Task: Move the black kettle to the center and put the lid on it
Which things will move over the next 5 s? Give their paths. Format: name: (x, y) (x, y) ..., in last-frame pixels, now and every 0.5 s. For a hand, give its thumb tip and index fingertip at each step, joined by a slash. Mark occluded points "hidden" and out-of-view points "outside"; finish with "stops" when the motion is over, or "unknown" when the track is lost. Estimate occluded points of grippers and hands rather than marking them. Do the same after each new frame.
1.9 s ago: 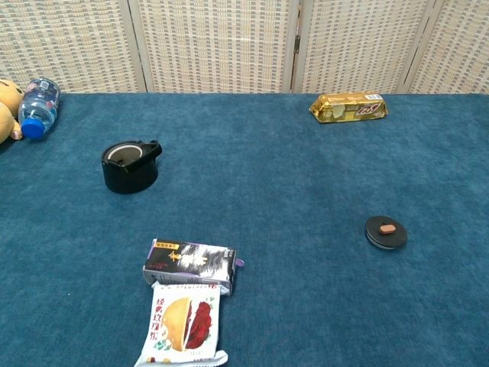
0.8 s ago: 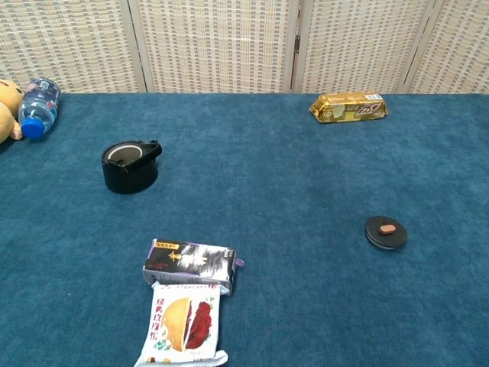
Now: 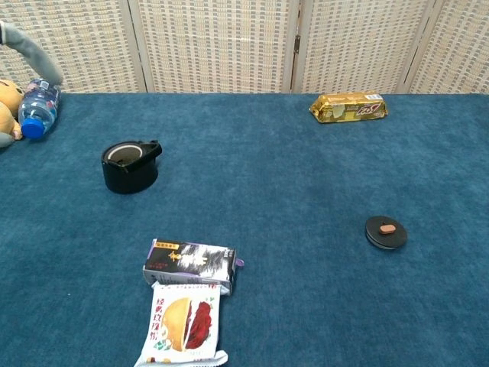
black kettle: (131, 167) (131, 167) (131, 167) (131, 167) (131, 167) (131, 167) (131, 167) (131, 167) (131, 168) (127, 171) (119, 175)
left robot hand: (13, 139)/(60, 83) (77, 127)/(123, 93) (100, 123)/(143, 109) (115, 125)/(152, 125) (114, 137)/(148, 139) (111, 146)/(142, 146) (106, 154)/(134, 153) (105, 160)/(132, 159) (102, 163)/(126, 165) (92, 161)/(109, 168) (78, 155)/(88, 168)

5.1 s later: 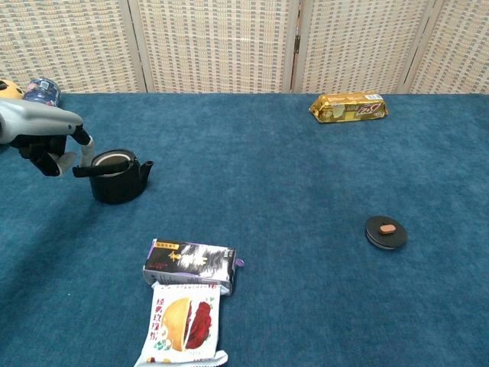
left robot hand: (75, 154)/(84, 168) (81, 151)/(100, 162) (89, 141)/(96, 160) (81, 130)/(118, 148) (74, 125)/(113, 150) (73, 130)/(100, 159) (76, 131)/(96, 163) (80, 136)/(96, 167) (81, 141)/(94, 170) (80, 144)/(89, 171) (82, 147)/(88, 175)

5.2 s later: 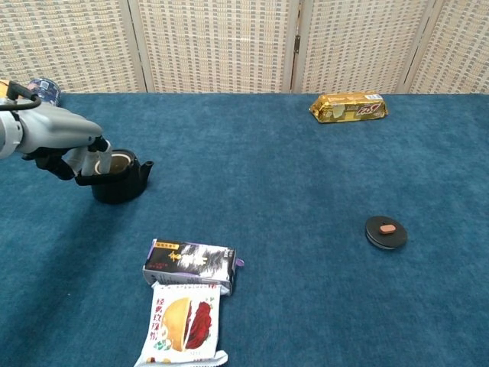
black kettle: (117, 177) (117, 177) (117, 177) (117, 177) (113, 182) (109, 190) (106, 191) (112, 198) (122, 201) (135, 195) (159, 188)
left robot hand: (83, 148)/(87, 176) (85, 151)/(88, 178) (86, 152)/(87, 180) (89, 155)/(85, 184) (89, 155)/(77, 190) (88, 150)/(67, 186) (88, 142)/(65, 179) (91, 137)/(69, 177) (100, 130)/(80, 172) (118, 120)/(98, 164) (148, 110)/(125, 155)

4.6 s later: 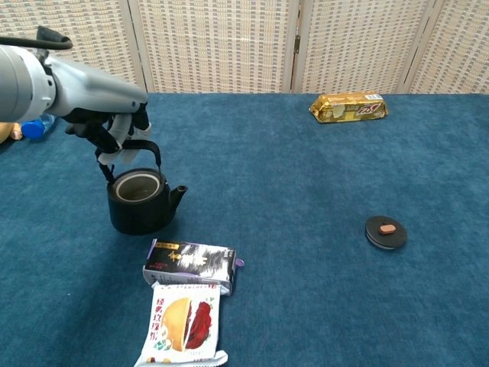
black kettle: (141, 193) (166, 186) (193, 175) (219, 178) (236, 183) (252, 183) (247, 190) (241, 196) (236, 200) stops
left robot hand: (125, 117)/(103, 162) (156, 108)/(133, 153) (186, 96)/(163, 143) (218, 100)/(193, 147) (237, 108)/(212, 153) (251, 109)/(226, 154) (246, 117)/(221, 161) (242, 125)/(217, 167) (239, 129)/(214, 170) (238, 130)/(219, 170) (237, 129)/(232, 164)

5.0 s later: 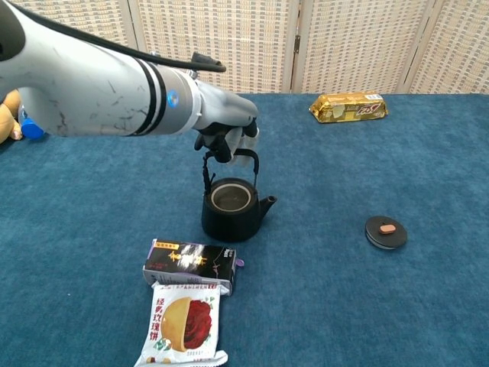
left robot hand: (237, 129)/(232, 164) (235, 125)/(253, 142) (231, 114)/(264, 120) (200, 90)/(240, 98) (148, 74)/(199, 85) (72, 97)/(138, 105) (30, 134)/(87, 125) (0, 161)/(50, 140) outside outside outside

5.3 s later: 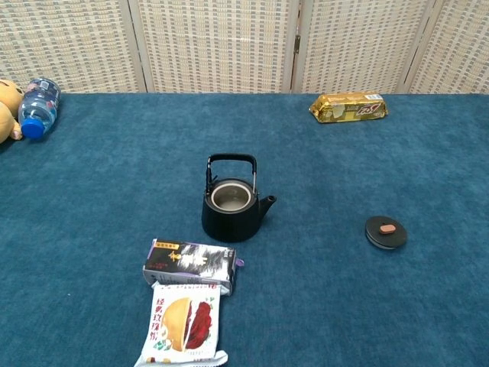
right robot hand: outside outside (480, 172)/(461, 139) (455, 200)/(425, 167) (431, 224)/(404, 192) (421, 236)/(393, 206) (414, 241)/(387, 211) (407, 244)/(374, 214) (404, 248)/(366, 216) stops

